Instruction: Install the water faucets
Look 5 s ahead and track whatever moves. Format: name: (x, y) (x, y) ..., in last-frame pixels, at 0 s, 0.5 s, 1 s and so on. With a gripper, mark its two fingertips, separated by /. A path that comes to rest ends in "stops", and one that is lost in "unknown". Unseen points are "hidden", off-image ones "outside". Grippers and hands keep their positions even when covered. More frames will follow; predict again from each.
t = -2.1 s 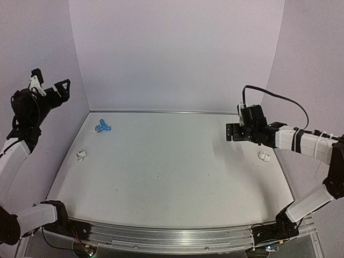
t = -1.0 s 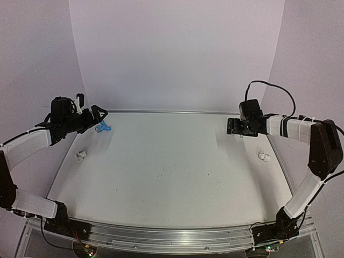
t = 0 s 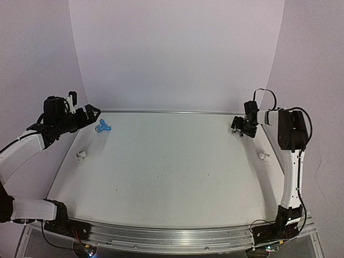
chrome faucet: (238, 132) (238, 132) (238, 134) (227, 139) (187, 155) (181, 164) (181, 165) (181, 163) (178, 146) (167, 114) (167, 109)
left gripper: (101, 112)/(99, 110) (103, 112)/(101, 110) (104, 113)/(102, 111) (104, 127)/(112, 119) (143, 150)/(153, 141) (167, 161)/(174, 156) (175, 166)/(178, 163) (176, 166)/(178, 165) (170, 152)/(172, 150) (160, 123)/(160, 121) (159, 119)/(159, 116)
right gripper: (240, 133)/(232, 127) (239, 133)/(232, 128) (237, 134)/(232, 131) (225, 141)/(221, 138) (184, 161)/(182, 158) (178, 171)/(177, 168) (178, 171)/(176, 168) (178, 170)/(178, 165) (178, 156)/(181, 148) (181, 126)/(182, 122) (170, 115)/(171, 112)

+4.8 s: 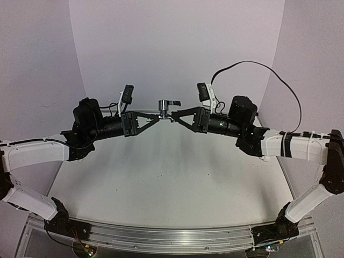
chrome faucet: (167, 109) (168, 108) (169, 110) (169, 110) (191, 133) (208, 138) (218, 138) (218, 142) stops
white pipe elbow fitting: (81, 156) hidden hidden hidden (81, 156) (81, 156) (81, 156) (81, 156) (86, 156) (103, 157) (119, 159)
left gripper: (159, 119)/(159, 117) (160, 118)/(160, 116) (161, 120)/(161, 118) (162, 120)/(162, 118) (126, 134)/(129, 128) (86, 148)/(100, 139) (61, 156)/(83, 148) (69, 157)/(86, 152) (81, 158)/(91, 153) (100, 159)/(102, 153) (119, 160)/(113, 154)
right gripper: (172, 116)/(173, 112) (167, 113)/(168, 111) (164, 114)/(166, 112) (163, 114)/(164, 112) (186, 138)/(188, 136) (204, 144)/(206, 141) (214, 144)/(216, 142) (214, 148)/(216, 146) stops

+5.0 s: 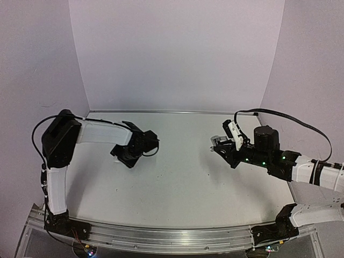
chrome faucet: (217, 142) (217, 143) (217, 144) (216, 143) (216, 144) (216, 144) (215, 143) (215, 141) (215, 139) (215, 136) (214, 134)
white pipe elbow fitting: (118, 158) (130, 166) (132, 169) (135, 170) (137, 170) (137, 170) (137, 164) (138, 152) (139, 141) (139, 130) (140, 118)
left gripper: (118, 159)/(112, 153) (131, 167)/(125, 160) (133, 169)/(129, 162) (145, 165)/(132, 155) (134, 158)/(139, 152) (126, 162)/(144, 162) (130, 161)/(145, 163) (134, 149)/(145, 150) (138, 138)/(145, 137) (141, 126)/(145, 124) (145, 114)/(145, 111)
right gripper: (213, 149)/(215, 146) (213, 150)/(215, 147) (213, 150)/(215, 147) (212, 150)/(215, 147) (212, 150)/(214, 147) (212, 151)/(214, 148) (212, 150)/(214, 147) (211, 147)/(213, 144) (211, 145)/(213, 142) (211, 142)/(213, 139) (210, 140)/(212, 137)

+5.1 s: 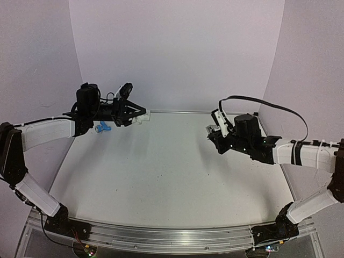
chrome faucet: (212, 132) (194, 112) (177, 93) (166, 93) (160, 93) (157, 93) (155, 91) (154, 88) (153, 84) (152, 81) (150, 81)
white pipe elbow fitting: (140, 117) (138, 110) (135, 104) (135, 103) (134, 101) (133, 100) (132, 99) (132, 98) (131, 97) (130, 94) (130, 94)
left gripper: (146, 112)/(145, 110) (142, 105)/(142, 102) (138, 98)/(138, 95) (137, 96)/(137, 93) (136, 94)/(136, 92) (136, 93)/(136, 90) (135, 93)/(135, 90) (135, 93)/(135, 90) (135, 91)/(134, 89) stops
right gripper: (208, 137)/(210, 134) (189, 118)/(191, 115) (172, 101)/(173, 96) (162, 101)/(163, 97) (156, 101)/(157, 97) (152, 101)/(154, 96) (151, 99)/(152, 95) (150, 96)/(150, 92) (149, 92)/(149, 89) (148, 87)/(148, 84) (146, 85)/(147, 84)

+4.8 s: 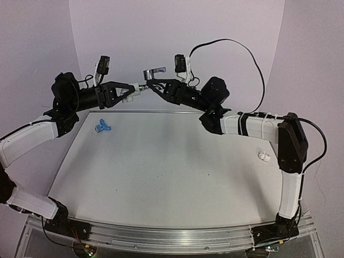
chrome faucet: (151, 78) (149, 85) (147, 93) (146, 102) (149, 119) (154, 143) (156, 171) (157, 178) stops
white pipe elbow fitting: (130, 92) (130, 97) (130, 103) (131, 108) (135, 121) (137, 133) (129, 128) (127, 138) (130, 149) (132, 156) (129, 156)
left gripper: (134, 89)/(133, 87) (135, 97)/(133, 91) (136, 105)/(133, 97) (138, 112)/(134, 102) (141, 128)/(138, 116) (143, 139)/(141, 127) (136, 130)/(132, 122) (133, 136)/(131, 133) (136, 146)/(135, 144) (138, 152)/(136, 149) (134, 152)/(133, 150)
right gripper: (147, 84)/(147, 81) (145, 88)/(146, 90) (144, 95)/(146, 100) (144, 100)/(146, 107) (147, 116)/(148, 123) (148, 126)/(148, 140) (165, 132)/(171, 146) (169, 161)/(172, 167) (160, 178)/(163, 180) (153, 183)/(157, 184) (153, 178)/(158, 179)

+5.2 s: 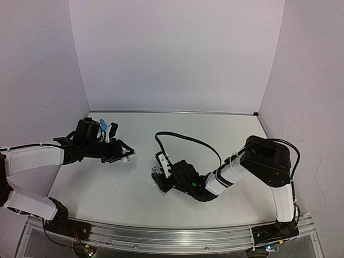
chrome faucet: (157, 176) (159, 177) (161, 140) (163, 130) (157, 122) (153, 127) (151, 124) (150, 122) (149, 120) stops
white pipe elbow fitting: (128, 156) (127, 155) (128, 147) (128, 133) (131, 126) (131, 125) (130, 125) (130, 124) stops
left gripper: (134, 152)/(133, 150) (134, 151)/(133, 149) (134, 144)/(134, 141) (133, 127)/(133, 124) (137, 120)/(136, 117) (137, 118)/(136, 115) stops
right gripper: (152, 175)/(158, 176) (153, 176)/(156, 175) (156, 137)/(155, 143) (159, 127)/(158, 134) (152, 118)/(153, 126) (148, 123)/(149, 130) (146, 119)/(146, 127) (145, 118)/(146, 126) (144, 118)/(145, 125) (143, 119)/(143, 126) (141, 118)/(142, 124)

